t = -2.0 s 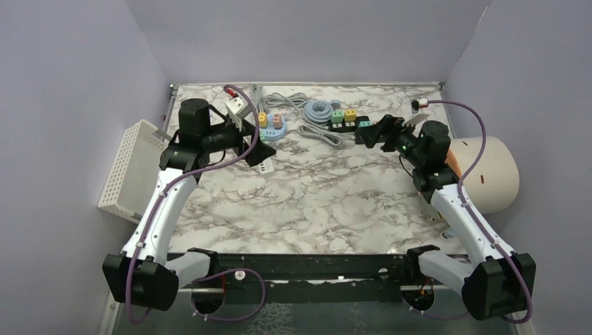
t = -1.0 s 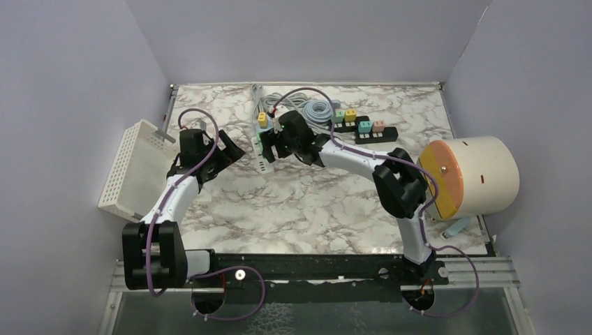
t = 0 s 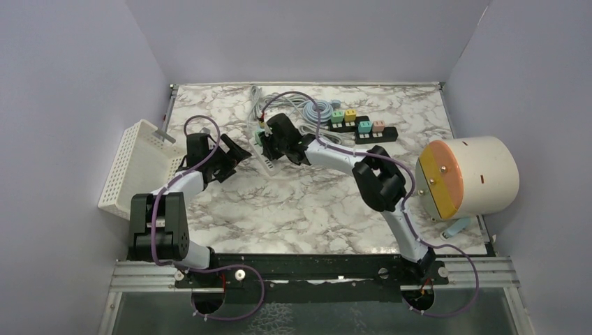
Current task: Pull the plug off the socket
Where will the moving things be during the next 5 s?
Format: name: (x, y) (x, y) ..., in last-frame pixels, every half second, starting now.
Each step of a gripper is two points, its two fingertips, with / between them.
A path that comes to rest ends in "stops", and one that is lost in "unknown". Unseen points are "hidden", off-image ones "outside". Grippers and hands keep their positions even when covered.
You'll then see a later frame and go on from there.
white power strip: (264, 155) (264, 160) (264, 165) (258, 165) (260, 162) (263, 161) (266, 162) (269, 164) (271, 165) (269, 166) (263, 168)
green plug: (262, 147) (260, 146) (264, 148) (278, 118) (305, 168) (308, 176) stops
green plug: (261, 136) (259, 139) (262, 143) (256, 145) (260, 142) (265, 141) (269, 142) (271, 143) (272, 143) (270, 143) (278, 142)
robot's left gripper: (237, 169)/(251, 154) (250, 167)/(261, 153) (259, 160)/(260, 159) (252, 162)/(254, 159) (253, 158)/(255, 156) (256, 155)/(258, 153) (260, 157)/(263, 155) (263, 157)/(266, 156) (265, 159)/(268, 158) (266, 169)/(277, 164) (264, 172)/(269, 168)
robot's right gripper: (264, 154)/(270, 150) (263, 156)/(269, 153) (266, 161)/(272, 158) (273, 127)/(278, 125) (310, 180)/(316, 179) (308, 186)/(315, 184) (292, 157)/(305, 152) (266, 150)/(278, 145) (271, 149)/(276, 148) (269, 149)/(273, 147) (279, 146)/(283, 145)

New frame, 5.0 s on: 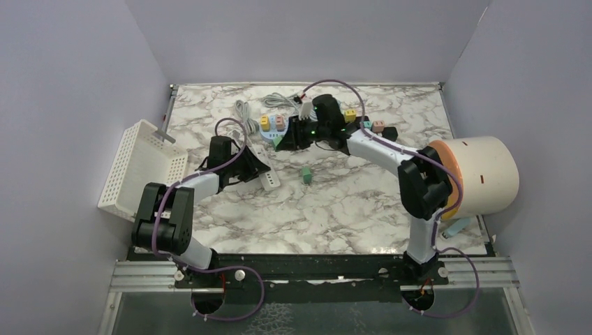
white power strip: (263, 168) (254, 164) (247, 160) stops
green plug: (278, 142) (304, 141) (327, 180) stops
round blue socket: (274, 131) (274, 131) (274, 131) (274, 131) (274, 131) (274, 131) (275, 134) (281, 142) (280, 137) stops
yellow plug: (265, 122) (265, 122) (265, 122) (265, 122) (265, 122) (265, 122) (267, 126) (272, 133) (270, 126) (269, 125) (275, 122)
robot's left gripper: (265, 171)/(269, 168) (256, 156)/(261, 153) (239, 157)/(259, 150) (229, 151)/(252, 145) (228, 152)/(251, 146) (227, 151)/(249, 145) (232, 150)/(252, 143) (260, 154)/(280, 147) (265, 153)/(283, 143) (269, 147)/(282, 137) (274, 137)/(277, 133)
robot's right gripper: (279, 146)/(283, 145) (320, 156)/(324, 155) (327, 183)/(331, 183) (317, 153)/(330, 149) (273, 126)/(289, 121) (270, 122)/(284, 116) (277, 125)/(282, 123) (282, 133)/(288, 130) (281, 125)/(287, 124) stops

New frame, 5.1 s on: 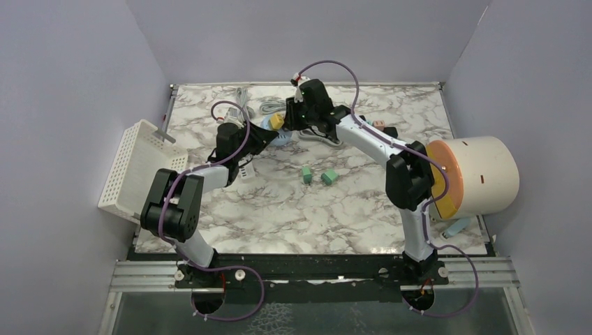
round blue socket: (277, 132) (274, 137) (269, 134) (265, 132) (265, 133) (263, 135) (262, 135) (267, 134) (271, 131) (262, 126) (262, 120)
pink plug: hidden (306, 102) (303, 140) (287, 186) (288, 180) stops
yellow plug: (277, 121) (274, 128) (270, 123) (268, 121) (268, 124) (267, 126) (266, 125) (270, 125) (286, 129) (302, 147) (310, 172)
robot's left gripper: (274, 137)/(277, 133) (271, 143)/(274, 139) (264, 138)/(268, 135) (260, 134)/(264, 132) (259, 136)/(264, 134) (258, 140)/(262, 137) (258, 139)/(263, 137) (258, 139)/(262, 137) (274, 141)/(279, 140) (253, 132)/(259, 130) (257, 117)/(263, 117)
robot's right gripper: (282, 125)/(288, 124) (303, 107)/(307, 107) (304, 144)/(307, 141) (287, 187)/(290, 185) (281, 170)/(290, 164) (268, 137)/(278, 135) (262, 130)/(272, 129) (266, 129)/(269, 129) (288, 139)/(292, 138) (299, 137)/(303, 135) (320, 197)/(324, 195)

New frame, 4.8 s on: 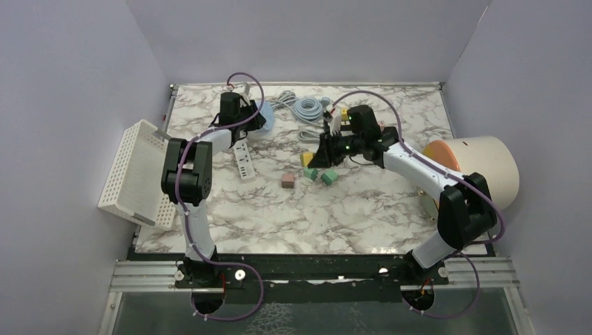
green plug: (311, 173) (311, 173) (304, 161) stops
yellow plug: (308, 160) (314, 191) (309, 185) stops
black power strip: (346, 122) (346, 122) (346, 122) (346, 122) (346, 121) (346, 121) (342, 124) (330, 109) (327, 101) stops
green plug: hidden (333, 115) hidden (333, 115) (332, 112) (332, 112) (330, 113) (320, 94) (317, 82) stops
yellow plug: (345, 114) (345, 114) hidden (345, 114) (346, 112) (346, 112) (343, 116) (331, 101) (328, 93) stops
robot's left gripper: (258, 121)/(263, 120) (247, 113)/(269, 110) (242, 101)/(265, 98) (244, 119)/(266, 116) (255, 122)/(275, 117) (272, 130)/(290, 126) (273, 128)/(292, 125) (296, 118)/(315, 113) (306, 114)/(321, 108) (313, 112)/(324, 109) (317, 106)/(323, 103)
robot's right gripper: (309, 165)/(312, 163) (315, 196)/(319, 194) (298, 161)/(312, 156) (315, 110)/(333, 97) (335, 114)/(347, 98) (330, 117)/(337, 104) (331, 113)/(332, 111) (322, 98)/(324, 95) (318, 82)/(320, 79) stops

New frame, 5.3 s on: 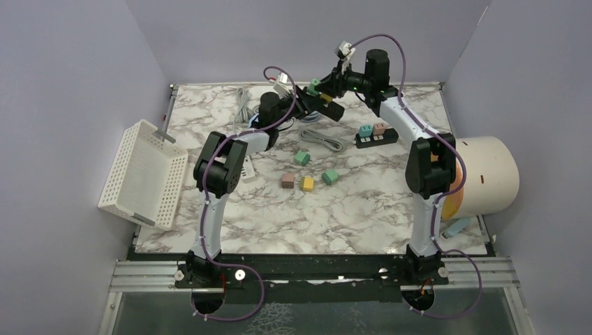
black power strip: (323, 104) (323, 102) (321, 104) (306, 110) (296, 108) (299, 110) (301, 111) (304, 111) (307, 111) (307, 111) (295, 109)
green plug: (314, 86) (314, 84) (319, 74) (321, 103) (319, 178) (320, 189) (321, 198) stops
yellow plug: (326, 95) (326, 94) (327, 95) (314, 102) (305, 100) (305, 103) (307, 106) (310, 109) (314, 110) (317, 110) (318, 116)
robot's left gripper: (318, 103)/(324, 100) (319, 101)/(322, 98) (317, 104)/(321, 102) (308, 110)/(312, 107) (294, 108)/(299, 106) (294, 111)/(299, 110) (299, 112)/(303, 112) (300, 112)/(304, 111) (301, 112)/(305, 111) (306, 109)/(310, 108) (286, 107)/(291, 106)
robot's right gripper: (315, 88)/(317, 84) (316, 85)/(319, 81) (326, 71)/(328, 68) (330, 86)/(333, 83) (323, 172)/(326, 172) (313, 122)/(328, 116) (307, 107)/(319, 98) (304, 107)/(310, 100) (308, 106)/(311, 103) (316, 105)/(321, 102) (315, 99)/(320, 95)

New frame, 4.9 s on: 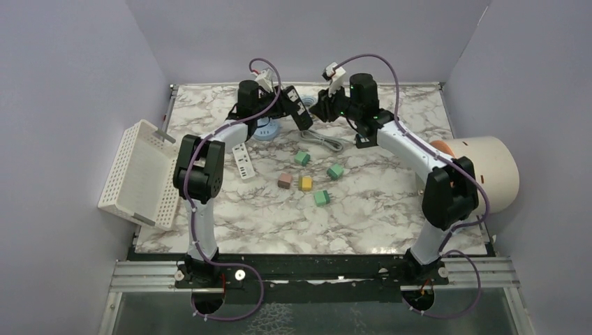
black power strip: (298, 108) (286, 111) (272, 111) (274, 112) (274, 112) (274, 112) (274, 112) (274, 112) hidden hidden hidden
yellow plug: (317, 111) (319, 138) (323, 183) stops
black power strip: (376, 138) (376, 138) (376, 138) (376, 138) (376, 138) (376, 138) (375, 138) (372, 139) (349, 125) (343, 117) (341, 111)
teal plug: hidden hidden hidden hidden (365, 130) (365, 130) (364, 129) (362, 126) (341, 107) (336, 96) (337, 90)
pink plug: hidden hidden (378, 129) hidden (378, 129) (378, 129) (377, 129) (374, 130) (351, 119) (346, 110) (348, 103)
robot's left gripper: (294, 107)/(299, 106) (281, 111)/(287, 109) (267, 111)/(272, 109) (255, 117)/(273, 112) (248, 116)/(268, 110) (250, 115)/(269, 110) (252, 113)/(271, 108) (260, 114)/(279, 109) (319, 121)/(338, 120) (321, 115)/(338, 113) (327, 108)/(342, 104)
robot's right gripper: (313, 108)/(318, 104) (314, 133)/(318, 131) (315, 180)/(321, 177) (321, 132)/(336, 128) (353, 121)/(373, 115) (351, 136)/(358, 120) (362, 140)/(366, 126) (362, 133)/(364, 128) (334, 116)/(337, 111) (335, 100)/(339, 97) (333, 93)/(337, 91)

